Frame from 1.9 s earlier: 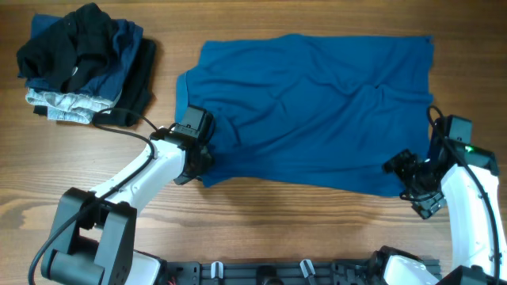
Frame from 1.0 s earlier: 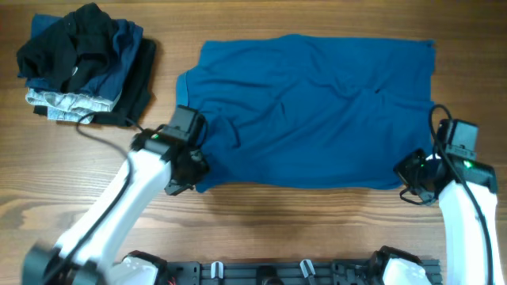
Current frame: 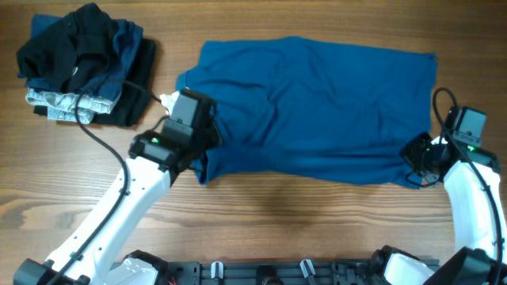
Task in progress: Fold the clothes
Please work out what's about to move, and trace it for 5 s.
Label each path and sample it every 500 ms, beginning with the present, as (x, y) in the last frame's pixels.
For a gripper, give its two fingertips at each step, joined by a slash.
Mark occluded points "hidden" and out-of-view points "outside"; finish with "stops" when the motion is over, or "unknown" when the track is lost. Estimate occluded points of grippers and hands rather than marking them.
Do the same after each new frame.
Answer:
blue shirt: (311, 111) (313, 107) (313, 105) (309, 105) (306, 105) (306, 105) (306, 105) (303, 102) (303, 104) (305, 107) (307, 111)
robot's left gripper: (206, 129)/(206, 129) (199, 103)/(199, 103) (182, 107)/(207, 98) (164, 37)/(201, 28) (197, 33)/(230, 31) (205, 46)/(236, 48) (220, 47)/(222, 47) (215, 23)/(215, 23) (219, 94)/(222, 94) (201, 84)/(231, 84) (193, 61)/(230, 60)
robot's right gripper: (412, 157)/(412, 157) (419, 137)/(419, 137) (400, 122)/(422, 146) (418, 73)/(448, 94) (412, 73)/(443, 92) (410, 77)/(441, 96) (410, 77)/(441, 96) (410, 77)/(440, 97) (410, 77)/(440, 97) (409, 75)/(439, 94) (391, 59)/(419, 67)

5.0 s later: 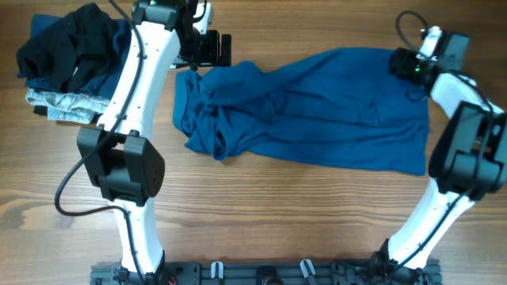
blue shirt: (307, 111) (307, 111) (307, 111) (307, 112) (301, 116) (297, 119) (300, 120) (307, 119) (314, 119) (312, 118) (287, 116)
robot's left gripper: (193, 61)/(230, 60) (193, 63)/(230, 61) (194, 65)/(227, 64) (189, 70)/(222, 69) (161, 76)/(192, 71) (159, 76)/(190, 72) (156, 78)/(187, 74) (156, 78)/(187, 74) (156, 78)/(187, 74) (156, 76)/(187, 72) (156, 73)/(188, 69)
robot's right gripper: (391, 59)/(419, 67) (397, 50)/(423, 57) (410, 56)/(411, 57) (423, 54)/(423, 54) (423, 91)/(423, 91) (433, 129)/(435, 131) (410, 126)/(436, 144) (406, 130)/(407, 130) (441, 117)/(443, 118) (405, 96)/(407, 98) (311, 93)/(316, 94)

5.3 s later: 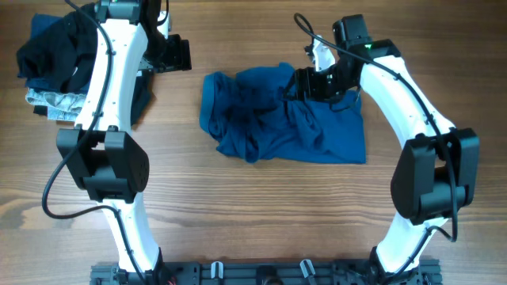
blue shirt: (284, 117) (284, 117) (286, 117) (288, 117) (289, 117) (293, 118) (302, 121) (310, 124) stops
robot's left gripper: (157, 72)/(188, 68) (172, 82)/(202, 76) (192, 109)/(217, 106) (215, 112)/(232, 110) (227, 106)/(235, 105) (222, 110)/(224, 110) (238, 86)/(239, 86) (326, 115)/(326, 116) (341, 86)/(360, 103) (314, 30)/(349, 54) (210, 31)/(251, 32)
robot's right gripper: (284, 95)/(306, 97) (321, 87)/(352, 88) (339, 83)/(372, 86) (340, 87)/(372, 90) (340, 88)/(372, 91) (340, 89)/(372, 92) (340, 89)/(372, 92) (403, 64)/(433, 78) (409, 62)/(442, 76) (399, 65)/(429, 80) (318, 97)/(341, 112)

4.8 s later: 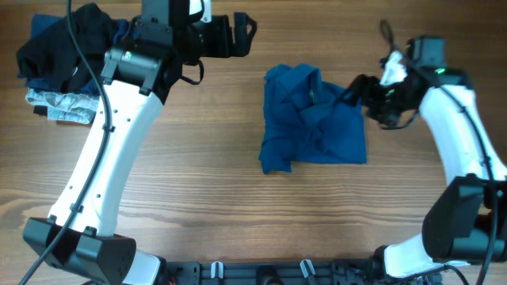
blue shirt: (311, 121) (311, 121) (312, 121) (328, 120) (350, 129) (362, 128) (362, 128) (362, 128) (345, 128) (319, 128) (294, 128)
robot's left gripper: (216, 25)/(257, 28) (204, 34)/(245, 35) (202, 34)/(244, 35) (199, 34)/(242, 34) (199, 34)/(241, 34) (198, 37)/(241, 37) (218, 70)/(255, 68) (277, 74)/(305, 94) (287, 68)/(313, 88) (214, 55)/(248, 60) (157, 39)/(193, 38)
robot's right gripper: (342, 98)/(367, 112) (308, 99)/(329, 114) (317, 112)/(318, 113) (363, 100)/(363, 100) (400, 116)/(400, 116) (404, 98)/(436, 118) (393, 82)/(425, 94) (382, 100)/(409, 123) (381, 97)/(399, 114) (357, 113)/(357, 113) (282, 111)/(282, 111)

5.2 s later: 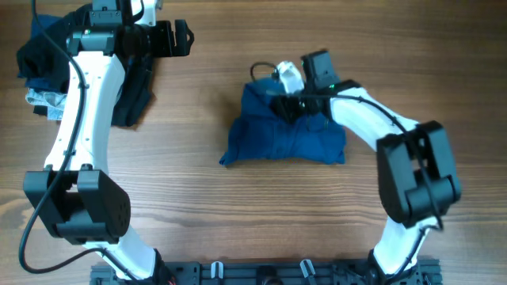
blue shirt: (285, 127) (282, 123) (279, 119) (278, 109) (278, 104) (268, 93) (251, 75) (226, 54) (164, 22) (95, 2) (96, 2)
robot's left gripper: (156, 39)/(193, 38) (162, 37)/(198, 44) (163, 39)/(198, 46) (192, 50)/(224, 60) (202, 62)/(233, 71) (235, 84)/(257, 91) (274, 104)/(275, 104) (231, 25)/(232, 25) outside outside outside
robot's right gripper: (269, 107)/(277, 103) (293, 124)/(326, 136) (311, 167)/(311, 167) (320, 106)/(320, 106) (333, 62)/(355, 72) (345, 70)/(368, 81) (344, 70)/(368, 81) (343, 78)/(367, 90) (342, 86)/(366, 98) (338, 90)/(363, 102) (338, 91)/(362, 105)

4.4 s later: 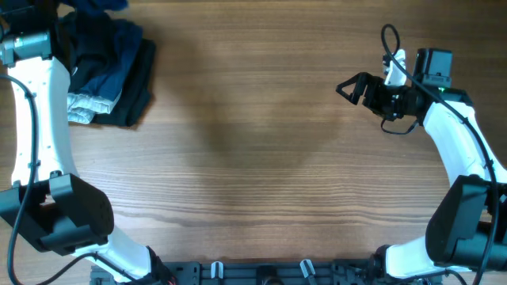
blue shirt: (95, 2) (96, 2) (97, 2) (102, 19) (90, 36) (85, 55) (81, 63) (78, 67) (78, 71) (83, 73) (79, 70)
robot's left gripper: outside outside outside outside (42, 28)/(43, 21) (24, 68)/(33, 25) (9, 92)/(23, 56) (57, 7)/(89, 5) (58, 40)/(96, 33) (30, 31)/(76, 19) (96, 77)/(142, 69)
robot's right gripper: (339, 89)/(363, 102) (338, 91)/(362, 104) (338, 92)/(362, 106) (339, 93)/(364, 106) (337, 94)/(362, 108) (337, 94)/(361, 108) (337, 94)/(361, 107) (337, 94)/(361, 106) (337, 94)/(363, 106) (349, 61)/(379, 66) (389, 50)/(441, 37)

